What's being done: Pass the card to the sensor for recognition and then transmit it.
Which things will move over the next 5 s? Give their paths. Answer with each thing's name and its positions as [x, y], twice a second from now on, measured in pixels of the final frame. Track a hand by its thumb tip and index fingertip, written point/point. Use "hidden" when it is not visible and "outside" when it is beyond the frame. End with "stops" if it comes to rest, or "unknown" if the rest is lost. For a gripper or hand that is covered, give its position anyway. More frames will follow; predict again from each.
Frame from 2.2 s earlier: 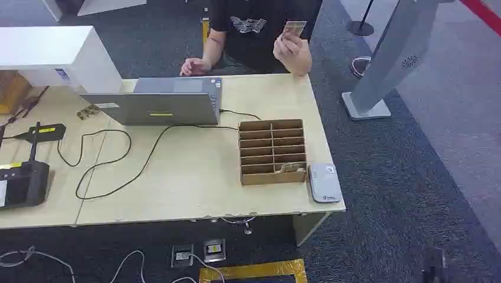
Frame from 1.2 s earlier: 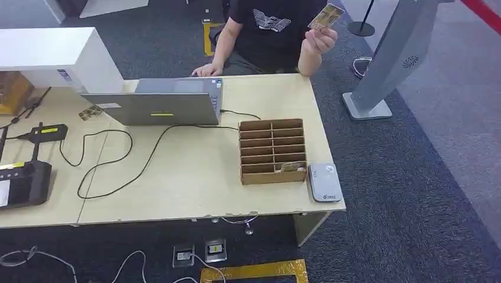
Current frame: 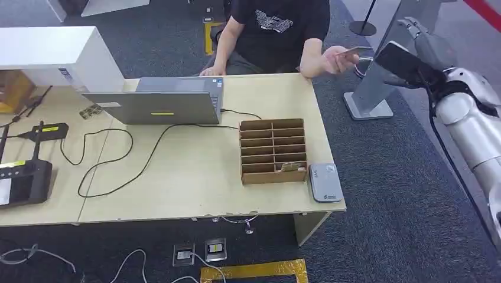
brown patterned card: [355, 51] [362, 68] [371, 82] [367, 108] [355, 141] [343, 161] [346, 173] [348, 179] [356, 172] [365, 161] [366, 144]
human hand on the left: [217, 76]/[207, 78] [218, 75]/[208, 78] [219, 75]/[210, 78] [212, 67]/[204, 68] [202, 70]/[195, 75] [199, 75]/[192, 83] stops
human hand on the right: [347, 50]/[350, 57] [356, 66]/[355, 74] [348, 76]/[344, 83] [266, 61]/[265, 67] [232, 57]/[233, 64] stops
right robot hand: [390, 54]/[398, 22] [378, 72]/[380, 52] [368, 87]/[367, 77] [362, 113]/[361, 104] [350, 145]/[350, 136] [338, 165]/[339, 156] [340, 176]/[342, 167] [343, 182]/[343, 173] [350, 175]/[351, 166] [360, 164]/[360, 155] [360, 148]/[360, 138]

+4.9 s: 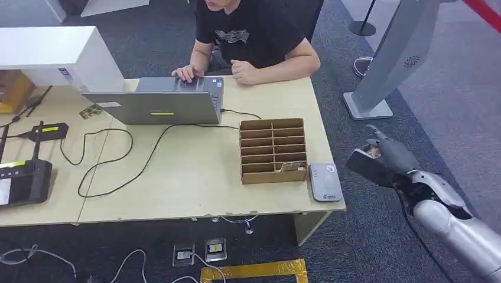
brown patterned card: [373, 152] [339, 112] [310, 82] [300, 87] [290, 93] [274, 93] [257, 92] [251, 91] stops
human hand on the left: [199, 75]/[190, 81] [197, 75]/[188, 80] [196, 74]/[187, 78] [195, 74]/[186, 78] [195, 74]/[186, 78] [197, 75]/[187, 78] [199, 75]/[189, 78] [209, 74]/[198, 77] [214, 73]/[204, 77] stops
human hand on the right: [231, 61]/[233, 66] [247, 59]/[248, 67] [263, 60]/[262, 69] [274, 73]/[271, 80] [285, 85]/[279, 90] [273, 87]/[268, 92] [260, 88]/[256, 93] [257, 71]/[254, 75] [261, 4]/[264, 1] outside outside
right robot hand: [367, 156]/[367, 146] [333, 117]/[333, 106] [304, 88]/[305, 75] [296, 100]/[297, 82] [288, 111]/[290, 88] [301, 128]/[303, 102] [314, 146]/[316, 117] [314, 172]/[316, 134] [300, 198]/[302, 154] [293, 196]/[292, 150] [288, 188]/[284, 142]

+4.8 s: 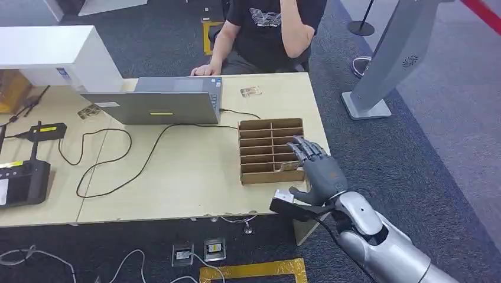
right robot hand: [290, 189]/[287, 143] [285, 187]/[280, 141] [280, 187]/[276, 141] [277, 186]/[273, 142] [274, 185]/[270, 142] [279, 184]/[277, 141] [280, 188]/[278, 145] [284, 188]/[283, 146] [287, 183]/[285, 150] [292, 176]/[290, 163] [294, 174]/[290, 161]

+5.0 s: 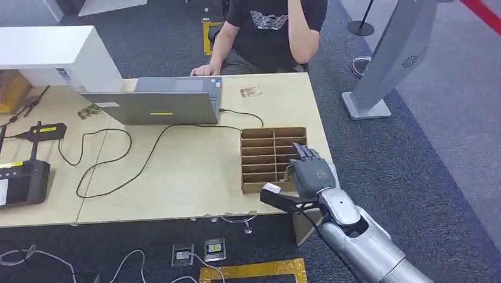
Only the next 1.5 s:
right robot hand: [294, 174]/[290, 161] [301, 135]/[298, 121] [308, 95]/[305, 82] [312, 71]/[309, 58]

